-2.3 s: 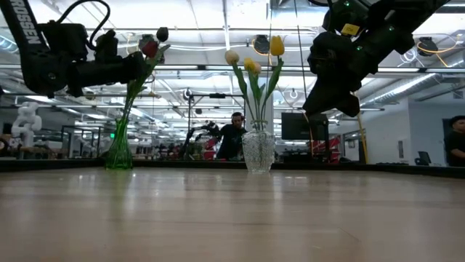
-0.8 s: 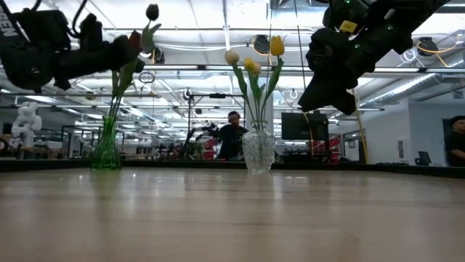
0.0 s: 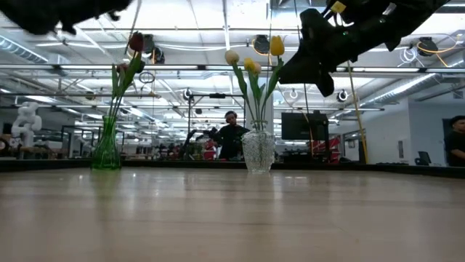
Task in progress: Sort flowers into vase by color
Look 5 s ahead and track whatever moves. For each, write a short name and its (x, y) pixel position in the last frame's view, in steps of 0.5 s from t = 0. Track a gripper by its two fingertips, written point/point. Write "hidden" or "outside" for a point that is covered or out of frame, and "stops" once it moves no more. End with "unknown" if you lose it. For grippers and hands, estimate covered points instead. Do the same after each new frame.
dark purple tulip: (137, 13) (144, 7) (183, 8) (228, 11) (231, 12) (234, 13) (234, 13) (234, 14) (247, 20) (257, 26) (261, 31)
robot's left gripper: outside outside outside outside outside outside outside outside outside (273, 2)/outside (272, 7)/outside
robot's right gripper: (275, 76)/(277, 81) (276, 77)/(278, 82) (273, 37)/(275, 42) outside outside outside outside outside outside outside outside

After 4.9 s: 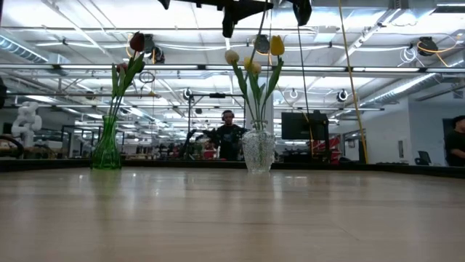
dark purple tulip: (261, 31) (261, 31) (259, 29) (231, 28) (167, 30) (127, 35) (122, 45) (121, 53) (122, 69) (118, 86) (122, 87)
robot's left gripper: (273, 5)/outside (273, 7)/outside (274, 1)/(275, 0) outside (162, 2)/(162, 2) (126, 20)/(126, 20) (128, 40)/(128, 40) (127, 46)/(127, 46) (127, 68)/(127, 68) (121, 82)/(123, 82) (125, 92)/(127, 92)
robot's right gripper: outside outside outside outside outside/(317, 10) (311, 6)/(314, 18) (306, 5)/(310, 17) (304, 2)/(309, 15) (304, 2)/(309, 15) (305, 5)/(311, 18) (305, 6)/(311, 18)

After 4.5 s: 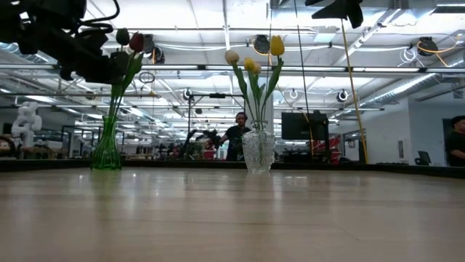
dark purple tulip: (118, 86) (122, 87) (127, 87) (132, 90) (137, 99) stops
green glass vase: (107, 146) (111, 146) (116, 146) stops
red tulip: (123, 87) (127, 87) (131, 86) stops
robot's left gripper: (121, 82)/(123, 82) (125, 92)/(127, 92) (128, 87)/(136, 83) (119, 72)/(126, 69) (133, 45)/(137, 35) (162, 41)/(159, 28) (136, 26)/(125, 9) (115, 13)/outside outside (112, 61)/(97, 47) (112, 61)/(98, 47)
robot's right gripper: (305, 5)/(311, 18) (305, 6)/(311, 18) (300, 12)/(306, 23) (296, 18)/(303, 29) (297, 18)/(303, 29) (299, 24)/(305, 34) (301, 28)/(307, 37) (301, 30)/(308, 39) (302, 31)/(309, 41) (297, 43)/(304, 51) (306, 64)/(310, 73)

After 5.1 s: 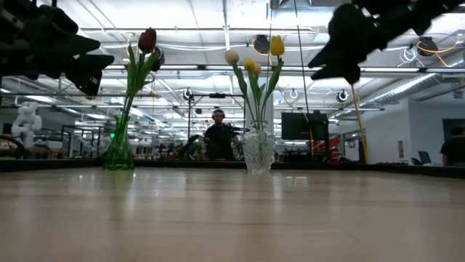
robot's right gripper: (307, 66)/(310, 77) (333, 78)/(333, 94) (353, 65)/(349, 81) (363, 66)/(357, 80) stops

